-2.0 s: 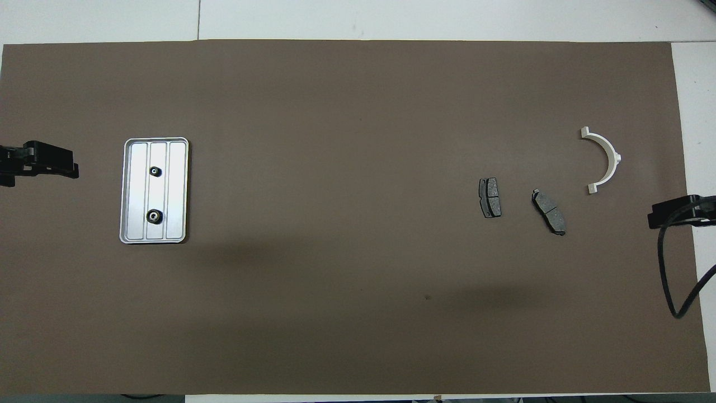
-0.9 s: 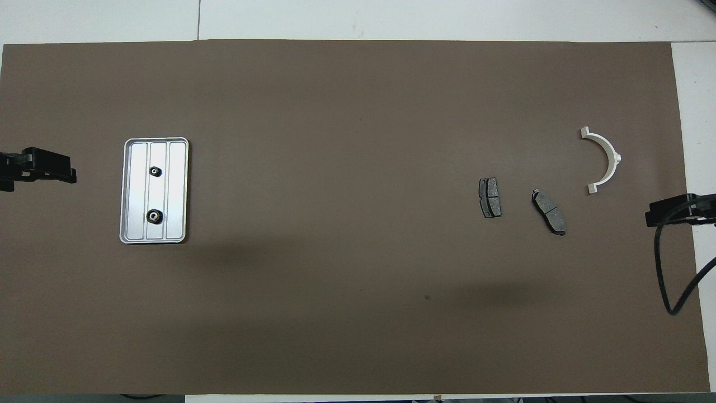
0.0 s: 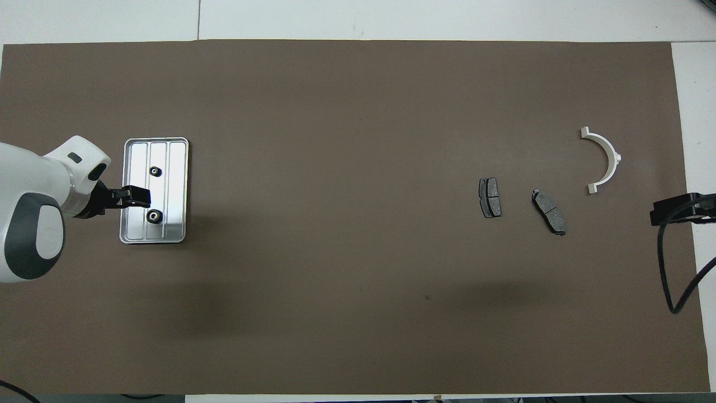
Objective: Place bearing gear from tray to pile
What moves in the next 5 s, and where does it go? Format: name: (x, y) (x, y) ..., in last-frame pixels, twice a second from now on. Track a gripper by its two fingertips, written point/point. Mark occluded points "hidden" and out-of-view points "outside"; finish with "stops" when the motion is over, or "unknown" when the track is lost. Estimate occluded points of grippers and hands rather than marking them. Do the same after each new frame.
larger black bearing gear: (154, 216) (154, 216) (154, 216) (154, 216) (154, 216) (179, 185) (274, 176) hidden hidden hidden hidden
robot's left gripper: (144, 201)/(102, 208) (159, 205)/(122, 213) (162, 207)/(130, 214) (163, 209)/(133, 215) (159, 211)/(144, 214) (181, 180)/(167, 187) (278, 168)/(265, 178) (328, 177)/(316, 186) (328, 176)/(317, 185) (329, 175)/(316, 186) (308, 154)/(277, 179)
robot's right gripper: outside/(657, 218) (715, 215)/(652, 215) (692, 204)/(633, 204) (651, 196)/(600, 197) (637, 194)/(589, 196) (639, 194)/(591, 197) (639, 193)/(591, 195) (642, 184)/(595, 190) (642, 185)/(595, 190) (631, 166)/(586, 171) (596, 134)/(550, 139)

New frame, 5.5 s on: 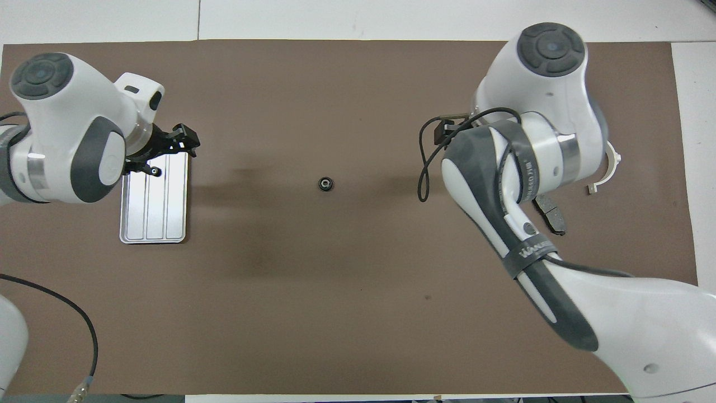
smaller black bearing gear: (156, 171) (156, 171) (156, 171) (156, 171) (156, 171) (156, 171) (154, 172) (131, 172) (113, 177) (138, 174) (223, 172)
robot's left gripper: (185, 152)/(145, 168) (153, 157)/(128, 165) (161, 163)/(138, 170) (162, 167)/(142, 172) (158, 165)/(138, 171) (159, 165)/(142, 170) (154, 168)/(145, 171) (133, 167)/(123, 170) (114, 172)/(103, 175) (142, 169)/(131, 174) (230, 167)/(220, 173)
robot's right gripper: (489, 145)/(445, 145) (402, 169)/(361, 164) (360, 174)/(321, 171) (347, 176)/(309, 174) (343, 173)/(306, 171) (344, 177)/(309, 176) (347, 185)/(313, 184) (340, 187)/(314, 187) (334, 187)/(320, 187) (363, 164)/(348, 163) (514, 115)/(497, 118)

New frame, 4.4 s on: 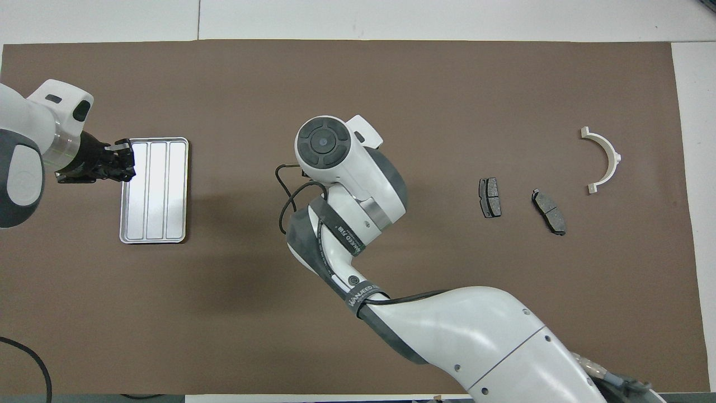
smaller black bearing gear: (126, 175) (215, 173) hidden hidden hidden (319, 186) (319, 186) (319, 186) (319, 186) (319, 186) hidden
robot's left gripper: (133, 170)/(122, 174) (213, 166)/(203, 171) (312, 175)/(304, 180) (319, 179)/(312, 185) (325, 179)/(307, 192) (258, 144)/(223, 173) (94, 165)/(41, 190) (30, 168)/outside (64, 178)/(3, 194) (76, 183)/(18, 196) (77, 184)/(19, 197)
robot's right gripper: (352, 172)/(338, 172) (491, 118)/(474, 120) (582, 125)/(567, 129) (569, 156)/(555, 159) (564, 162)/(551, 166) (561, 164)/(548, 168) (569, 162)/(541, 169) (533, 148)/(499, 151) (442, 151)/(405, 151) (364, 174)/(330, 171) (345, 182)/(311, 179)

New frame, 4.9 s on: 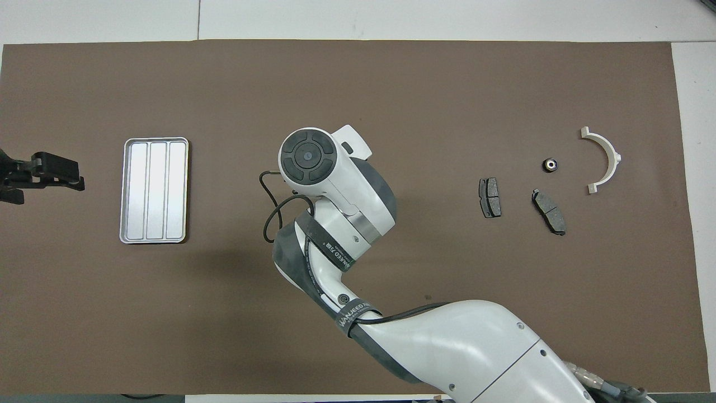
robot's right gripper: (345, 183)/(312, 180) (342, 181)/(309, 177) (340, 179)/(307, 176) (340, 178)/(309, 175) (336, 185)/(307, 183) (324, 186)/(311, 185) (337, 179)/(325, 178) (411, 127)/(397, 127) (524, 118)/(511, 122) (536, 136)/(524, 141) (530, 150)/(518, 154)

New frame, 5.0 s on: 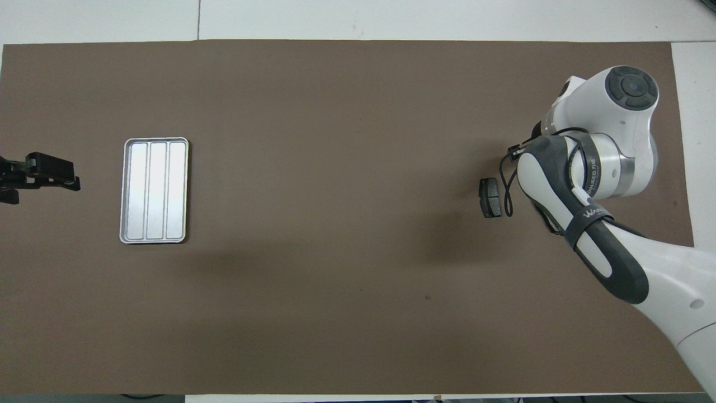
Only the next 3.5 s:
robot's right gripper: (530, 151)/(518, 155) (526, 159)/(515, 164) (523, 164)/(512, 168) (555, 145)/(516, 156) (673, 110)/(614, 125) (713, 167)/(648, 163) (681, 182)/(620, 183) (680, 186)/(620, 188)

